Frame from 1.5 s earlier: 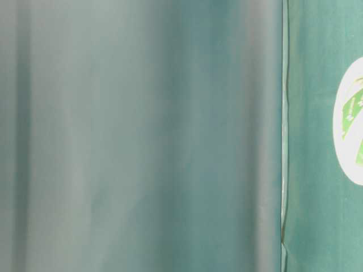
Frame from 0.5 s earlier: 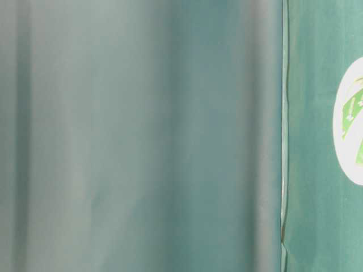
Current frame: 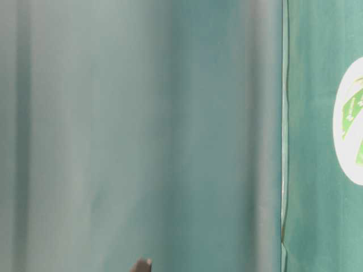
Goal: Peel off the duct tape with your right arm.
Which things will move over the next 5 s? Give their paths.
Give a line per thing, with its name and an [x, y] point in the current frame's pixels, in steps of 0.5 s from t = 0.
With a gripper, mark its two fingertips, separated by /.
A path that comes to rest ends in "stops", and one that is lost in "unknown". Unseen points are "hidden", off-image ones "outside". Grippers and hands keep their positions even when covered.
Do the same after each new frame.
white duct tape roll: [356, 121] [356, 121] [356, 121] [356, 121] [356, 121] [356, 121] [356, 121] [356, 121] [349, 130] [315, 156] [281, 182]
left gripper: [142, 259]/[150, 261] [176, 218]/[174, 215] [210, 177]/[198, 168] [259, 164]/[246, 154] [311, 158]/[298, 146] [362, 152]/[350, 139] [362, 153]/[362, 139] [362, 145]/[362, 131] [362, 153]/[362, 146] [331, 178]/[323, 170] [299, 202]/[282, 194]

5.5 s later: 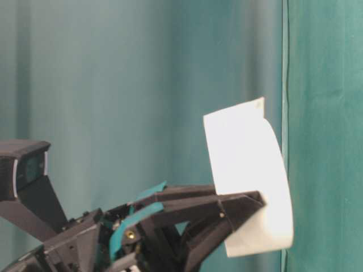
white duct tape roll: [250, 181] [208, 157] [201, 142] [202, 141] [203, 141] [204, 141] [204, 142] [204, 141] [206, 146] [210, 152] [209, 159]
left gripper: [264, 201]/[250, 193] [218, 162]/[207, 160] [212, 146]/[203, 145] [213, 146]/[203, 145] [214, 146]/[204, 145] [215, 147]/[205, 145] [216, 148]/[205, 146] [216, 147]/[206, 145] [223, 160]/[210, 154] [231, 178]/[214, 167] [238, 200]/[215, 183]
right gripper: outside outside outside [178, 55]/[167, 67] [183, 70]/[169, 74] [185, 83]/[173, 81] [181, 86]/[179, 84] stops

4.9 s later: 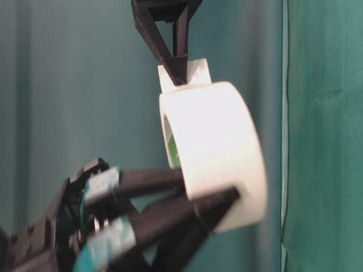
white duct tape roll: [213, 157] [188, 170] [122, 183] [45, 201] [16, 211] [11, 212] [6, 210] [3, 209] [0, 210] [1, 213] [3, 218]
left gripper: [239, 193]/[218, 177] [231, 239]/[196, 219] [180, 264]/[139, 245] outside outside outside outside outside outside outside outside
right gripper: [180, 85]/[179, 83] [174, 86]/[173, 84] [171, 86]/[170, 84] [170, 85]/[170, 83] [169, 85]/[168, 83] [169, 84]/[168, 82] [171, 82]/[170, 80] [176, 80]/[174, 78] [196, 75]/[195, 73] [198, 75]/[197, 73] [199, 75]/[198, 73]

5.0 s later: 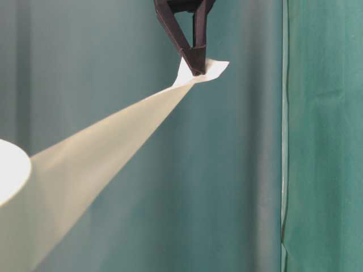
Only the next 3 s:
white duct tape roll: [3, 218] [6, 221] [8, 229] [21, 211] [43, 194] [82, 184] [156, 200]
left gripper: outside outside outside [34, 248]/[31, 238] [53, 229]/[47, 222] [93, 206]/[81, 204] [159, 221]/[144, 215]
right gripper: [199, 75]/[198, 73] [208, 71]/[203, 73] [218, 69]/[209, 70] stops

